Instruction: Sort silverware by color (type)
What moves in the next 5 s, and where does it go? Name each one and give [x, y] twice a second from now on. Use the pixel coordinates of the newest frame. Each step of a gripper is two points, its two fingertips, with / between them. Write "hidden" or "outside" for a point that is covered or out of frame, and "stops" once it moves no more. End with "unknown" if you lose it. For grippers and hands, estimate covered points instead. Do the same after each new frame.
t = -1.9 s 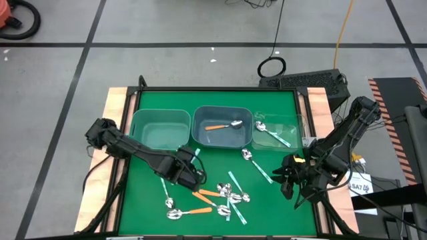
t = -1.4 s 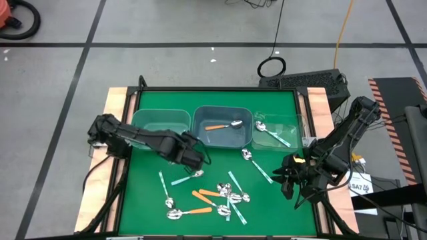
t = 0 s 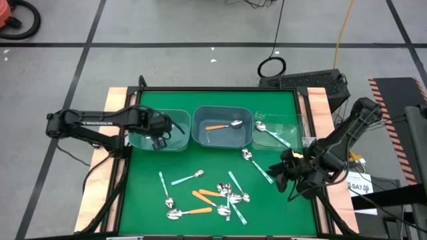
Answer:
robot's left gripper: [161, 130]/[161, 131] [163, 129]/[164, 131] [164, 130]/[165, 132] [167, 124]/[168, 127] [169, 114]/[173, 119] [179, 142]/[183, 147] [179, 163]/[183, 168] [183, 163]/[187, 168] [188, 159]/[191, 165] stops
robot's right gripper: [266, 171]/[269, 168] [260, 164]/[263, 161] [257, 156]/[260, 153] [255, 155]/[258, 152] [256, 166]/[259, 162] [260, 175]/[263, 171] [261, 175]/[264, 171] [262, 171]/[268, 165] [258, 165]/[265, 160] [258, 171]/[265, 165] [256, 169]/[263, 164]

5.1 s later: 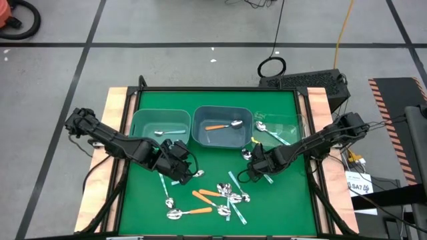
large teal-handled spoon: [257, 165] [258, 165] [260, 164] [257, 167] [255, 170] [257, 161] [262, 144] [271, 132] [277, 134] stops
robot's left gripper: [188, 158]/[192, 164] [188, 158]/[192, 164] [189, 156]/[192, 162] [189, 153]/[193, 159] [190, 149]/[194, 155] stops
robot's right gripper: [256, 169]/[263, 164] [258, 170]/[264, 166] [260, 167]/[262, 166] [260, 171]/[261, 170] [255, 176]/[256, 175] [260, 164]/[260, 163] [265, 145]/[265, 144] [274, 135]/[274, 134] [282, 137]/[283, 136] stops

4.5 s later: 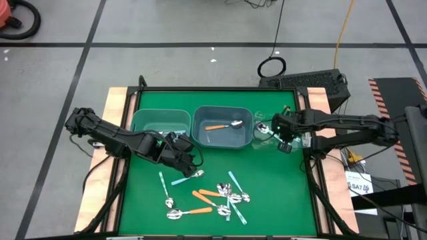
robot's left gripper: [192, 150]/[196, 156] [192, 150]/[196, 156] [192, 150]/[196, 156] [193, 150]/[197, 156] [196, 148]/[200, 154] [196, 145]/[200, 151] [191, 159]/[196, 167] [187, 166]/[192, 176] [188, 178]/[193, 188] [187, 178]/[191, 187] [190, 172]/[194, 181]
robot's right gripper: [281, 135]/[281, 134] [281, 135]/[282, 134] [282, 137]/[283, 135] [277, 135]/[278, 134] [276, 134]/[279, 128] [274, 134]/[279, 130] [271, 137]/[275, 133] [267, 131]/[272, 127] [259, 142]/[263, 138] [253, 150]/[258, 146] [253, 154]/[257, 149]

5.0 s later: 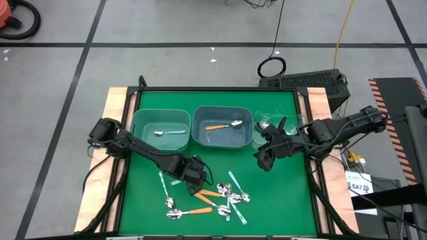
small light-blue-handled spoon: [187, 177] [187, 177] [188, 179] [189, 181] hidden hidden hidden [165, 130] [164, 131] stops
robot's left gripper: [190, 172]/[194, 181] [186, 175]/[190, 184] [188, 179]/[190, 184] [192, 177]/[193, 178] [195, 174]/[196, 176] [194, 156]/[194, 158] [185, 129]/[186, 130] [165, 124]/[167, 124] [163, 130]/[164, 129] [161, 131]/[163, 131] [161, 133]/[167, 130]
robot's right gripper: [253, 154]/[257, 149] [254, 155]/[258, 149] [254, 154]/[258, 149] [254, 154]/[258, 149] [254, 154]/[258, 149] [254, 154]/[257, 148] [253, 144]/[256, 137] [264, 126]/[266, 118] [270, 117]/[273, 108] [268, 118]/[270, 110] [258, 117]/[261, 109]

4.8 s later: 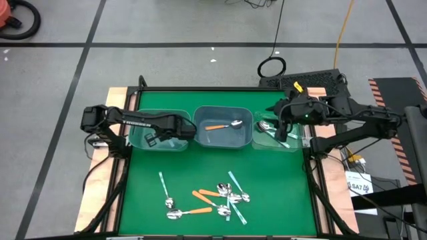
robot's left gripper: [164, 133]/[166, 131] [165, 133]/[173, 131] [188, 121]/[196, 127] [189, 145]/[192, 155] [185, 178]/[183, 189] [196, 193]/[195, 204] [194, 211]/[194, 223] [192, 209]/[191, 222] [190, 211]/[190, 218] [192, 210]/[191, 213] [198, 206]/[197, 209]
robot's right gripper: [263, 119]/[265, 110] [257, 116]/[260, 109] [255, 121]/[259, 116] [247, 158]/[251, 152] [247, 195]/[251, 190] [250, 207]/[254, 201] [255, 214]/[258, 207] stops

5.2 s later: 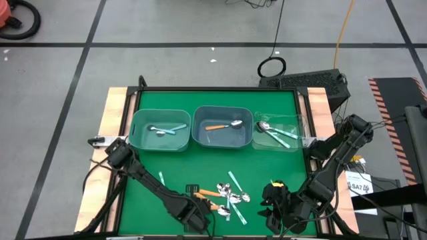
orange-handled spoon: [195, 207] [204, 203] [215, 199] [224, 193] [230, 185] [234, 138] [225, 114] [228, 115] [231, 115] [228, 121] [225, 129]
robot's left gripper: [198, 205]/[198, 208] [206, 201]/[206, 203] [215, 200]/[215, 203] [226, 193]/[226, 196] [229, 182]/[230, 185] [233, 138]/[235, 140] [225, 113]/[227, 112] [231, 111]/[233, 110] [232, 114]/[234, 112] [232, 115]/[234, 113] [224, 118]/[226, 116]
robot's right gripper: [258, 213]/[261, 205] [262, 211]/[264, 203] [260, 206]/[262, 197] [253, 200]/[255, 190] [255, 193]/[258, 184] [263, 189]/[267, 180] [273, 193]/[277, 184] [282, 189]/[286, 180] [288, 171]/[291, 160] [297, 166]/[297, 155] [301, 171]/[298, 159]

